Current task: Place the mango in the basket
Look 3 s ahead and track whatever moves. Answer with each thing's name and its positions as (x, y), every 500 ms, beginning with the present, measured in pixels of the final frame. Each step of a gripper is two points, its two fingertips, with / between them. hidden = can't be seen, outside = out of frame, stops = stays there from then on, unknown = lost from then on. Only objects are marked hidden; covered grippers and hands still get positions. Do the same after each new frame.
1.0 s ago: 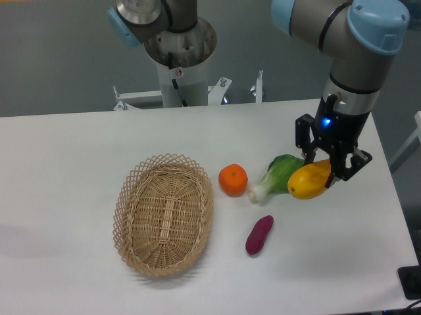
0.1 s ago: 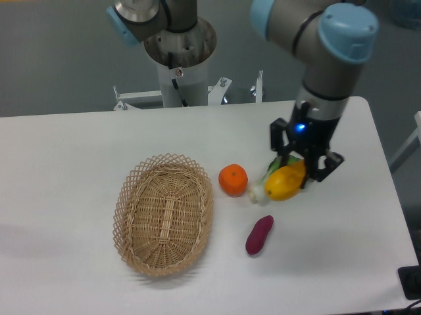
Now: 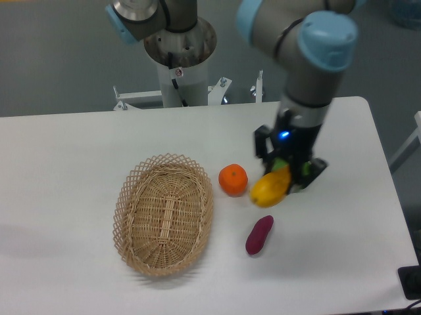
yellow mango: (274, 186) (210, 215) (170, 230) (162, 230) (162, 234) stops
gripper: (290, 187)/(272, 175) (221, 218)/(203, 208) (179, 233)/(165, 224) (170, 233)/(156, 222) (176, 237)/(150, 216) (223, 236)/(191, 216) (286, 206)/(251, 180)

